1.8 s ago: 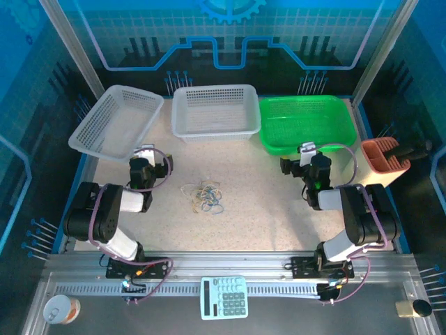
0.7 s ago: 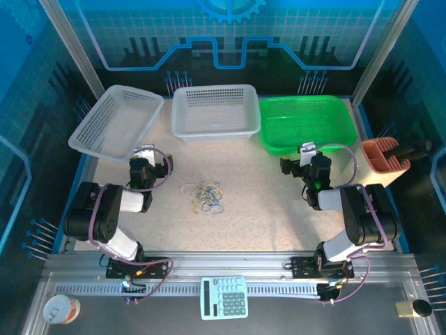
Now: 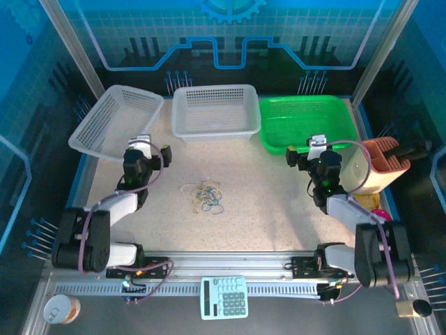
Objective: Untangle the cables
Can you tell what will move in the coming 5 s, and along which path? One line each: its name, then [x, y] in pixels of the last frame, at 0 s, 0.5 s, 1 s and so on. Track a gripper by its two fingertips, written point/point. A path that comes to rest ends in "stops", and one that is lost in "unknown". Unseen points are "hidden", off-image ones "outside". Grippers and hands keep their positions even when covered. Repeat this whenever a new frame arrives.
blue cable: [212, 203] [212, 203] [212, 203] [212, 203] [212, 203] [212, 202] [212, 201] [210, 194] [209, 184] [211, 178] [208, 172]
white cable: [199, 192] [199, 192] [199, 192] [199, 192] [199, 192] [199, 192] [199, 192] [199, 190] [202, 187] [206, 188] [207, 187]
blue cable: [208, 195] [208, 195] [208, 195] [208, 195] [208, 195] [208, 195] [208, 195] [207, 191] [208, 186] stops
robot's left gripper: [140, 147]/[165, 146] [134, 144]/[156, 135] [153, 183]/[171, 174] [164, 193]/[184, 185] [167, 189]/[189, 182] [165, 187]/[187, 180] [165, 187]/[187, 179] [165, 186]/[186, 178] [169, 183]/[189, 177] [170, 183]/[191, 178] [178, 179]/[197, 175]
robot's right gripper: [292, 147]/[317, 144] [292, 131]/[314, 138] [236, 196]/[253, 192] [223, 208]/[230, 205] [220, 208]/[226, 206] [219, 207]/[225, 203] [221, 205]/[221, 205] [219, 190]/[219, 190] [214, 168]/[214, 168] [214, 168]/[215, 167] [213, 159]/[213, 159]

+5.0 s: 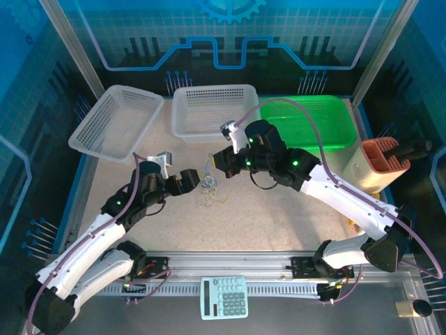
blue cable: [208, 172] [208, 171] [213, 170] [211, 159] [209, 159] [207, 155] [210, 144] [218, 136] [217, 137] [213, 137] [214, 134]
white cable: [207, 187] [211, 191] [217, 188] [215, 190] [213, 189] [211, 188] [214, 186] [218, 186] [219, 186] [218, 188] [217, 190]
pale pink cable: [208, 188] [212, 193] [219, 191] [215, 192] [213, 191] [211, 191] [214, 190] [218, 191] stops
blue cable: [208, 183] [213, 187] [220, 185] [215, 188] [213, 187] [211, 186] [214, 187] [219, 189] stops
tangled yellow cables: [211, 194] [217, 198] [221, 194] [219, 196] [217, 195] [217, 194] [219, 195] [222, 197] stops
robot's left gripper: [178, 179]/[197, 175] [189, 174]/[208, 171] [199, 172]/[215, 171] [191, 182]/[208, 181] [187, 173]/[206, 175] [204, 166]/[216, 169] [201, 176]/[210, 177] [197, 176]/[209, 177] [200, 178]/[214, 182] [209, 175]/[220, 178] [215, 175]/[215, 175]
robot's right gripper: [213, 159]/[213, 158] [209, 157]/[210, 157] [206, 156]/[206, 156] [210, 137]/[210, 137] [211, 139]/[211, 139] [208, 140]/[208, 139] [216, 116]/[216, 116] [222, 107]/[222, 107] [220, 110]/[220, 110] [215, 115]/[215, 115] [220, 108]/[220, 108]

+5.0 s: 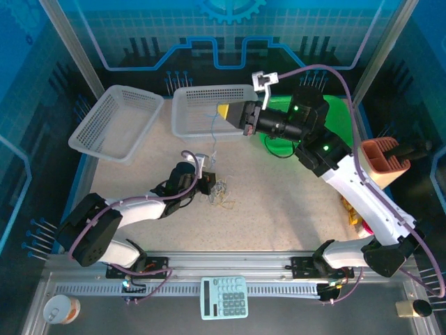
blue cable: [214, 134] [244, 100] [263, 97] [260, 117] [255, 118] [248, 113] [233, 101] [218, 109] [216, 117] stops
white cable: [217, 190] [216, 194] [214, 198] [213, 200] stops
robot's left gripper: [215, 175]/[215, 175] [205, 184]/[206, 184] [204, 188]/[204, 188] [199, 186]/[204, 187] [182, 177]/[201, 178] [171, 158]/[194, 156] [159, 145]/[182, 138] [166, 154]/[187, 147] [165, 156]/[185, 149] [164, 174]/[183, 166] [165, 183]/[184, 175]
robot's right gripper: [220, 108]/[220, 108] [252, 76]/[252, 75] [286, 71]/[286, 70] [280, 94]/[280, 94] [280, 95]/[281, 95] [268, 92]/[269, 92] [243, 73]/[243, 73] [224, 93]/[225, 93] [214, 104]/[227, 104] [212, 146]/[225, 141] [221, 191]/[231, 186]

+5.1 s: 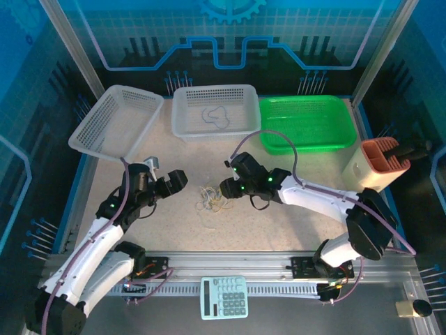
white cable: [210, 202] [210, 202] [210, 202] [207, 197] [211, 190] [217, 181] [217, 178] [217, 174] [219, 164] [227, 160] [227, 163]
pale pink cable: [211, 195] [211, 195] [211, 195] [209, 193] [215, 192] [217, 189] [218, 187] [219, 184] [217, 180] [224, 182] [228, 185]
blue cable: [212, 195] [212, 195] [212, 195] [210, 192] [217, 188] [219, 185] [220, 183] [220, 181] [219, 180] [225, 184] [229, 186]
tangled yellow cables: [216, 199] [216, 199] [216, 199] [215, 196] [221, 193] [223, 190] [222, 190] [220, 190] [217, 191] [223, 192] [227, 193]
robot's left gripper: [165, 185]/[184, 176] [166, 185]/[185, 177] [167, 188]/[186, 179] [168, 188]/[186, 179] [171, 185]/[189, 178] [187, 182]/[203, 180] [203, 181]/[219, 187] [209, 179]/[219, 182] [211, 183]/[216, 184] [210, 186]/[214, 187] [202, 179]/[218, 185]
robot's right gripper: [224, 188]/[234, 184] [227, 191]/[236, 189] [227, 190]/[232, 189] [226, 181]/[227, 181] [226, 161]/[226, 161] [221, 151]/[222, 151] [218, 152]/[218, 152] [215, 149]/[216, 149] [222, 128]/[223, 128] [236, 115]/[237, 115] [227, 127]/[227, 127]

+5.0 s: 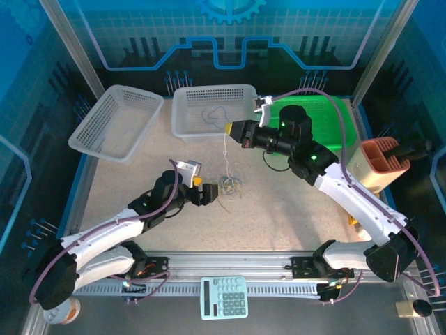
white cable: [227, 163] [217, 165] [223, 149] [236, 133] [257, 116] [279, 99] [285, 90] [284, 109] [277, 122] [278, 129] [278, 129]
pale pink cable: [229, 185] [219, 187] [219, 189] [216, 190] [215, 192] stops
blue cable: [229, 186] [219, 187] [221, 192] [218, 194] [214, 197] [211, 199] [208, 200] stops
tangled yellow cables: [227, 193] [221, 194] [222, 197] [220, 198] [217, 200] [214, 203] stops
robot's left gripper: [202, 180]/[218, 186] [210, 182]/[221, 187] [214, 190]/[215, 191] [212, 193]/[213, 194] [207, 192]/[214, 194] [194, 182]/[213, 187] [188, 180]/[207, 183] [188, 177]/[207, 179] [186, 176]/[205, 177] [185, 176]/[205, 177] [176, 182]/[196, 179]
robot's right gripper: [227, 127]/[227, 127] [217, 126]/[217, 126] [233, 97]/[233, 97] [266, 70]/[266, 70] [310, 31]/[310, 31] [306, 44]/[306, 44] [306, 48]/[307, 48] [295, 84]/[295, 84] [286, 91]/[301, 99] [277, 96]/[292, 103] [234, 161]/[249, 162]

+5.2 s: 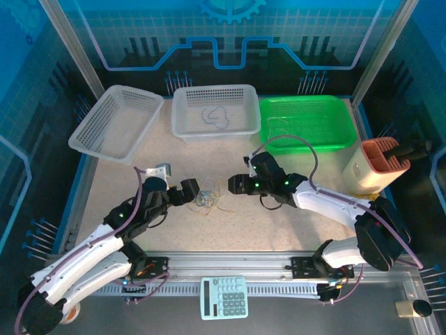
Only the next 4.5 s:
pale pink cable: [212, 193] [212, 193] [212, 193] [212, 192] [213, 181] [213, 172] [214, 167] [212, 158] [210, 149] [210, 138]
blue cable: [206, 200] [206, 200] [206, 200] [206, 200] [206, 200] [206, 199] [209, 198] [212, 197] [215, 196] [217, 197]
tangled yellow cables: [210, 202] [210, 202] [210, 202] [210, 202] [210, 202] [211, 202] [215, 201] [216, 204] [218, 206] [217, 209]
robot's left gripper: [174, 187]/[195, 182] [177, 190]/[198, 185] [176, 190]/[197, 185] [175, 190]/[196, 184] [174, 189]/[196, 184] [176, 189]/[197, 185] [185, 186]/[205, 187] [204, 174]/[217, 178] [208, 186]/[215, 188] [209, 189]/[215, 191]
robot's right gripper: [230, 184]/[244, 184] [227, 192]/[239, 193] [221, 192]/[232, 194] [225, 188]/[225, 189] [219, 167]/[219, 167] [220, 162]/[220, 162] [217, 156]/[218, 156] [210, 145]/[210, 145] [207, 131]/[208, 131] [211, 118]/[211, 118]

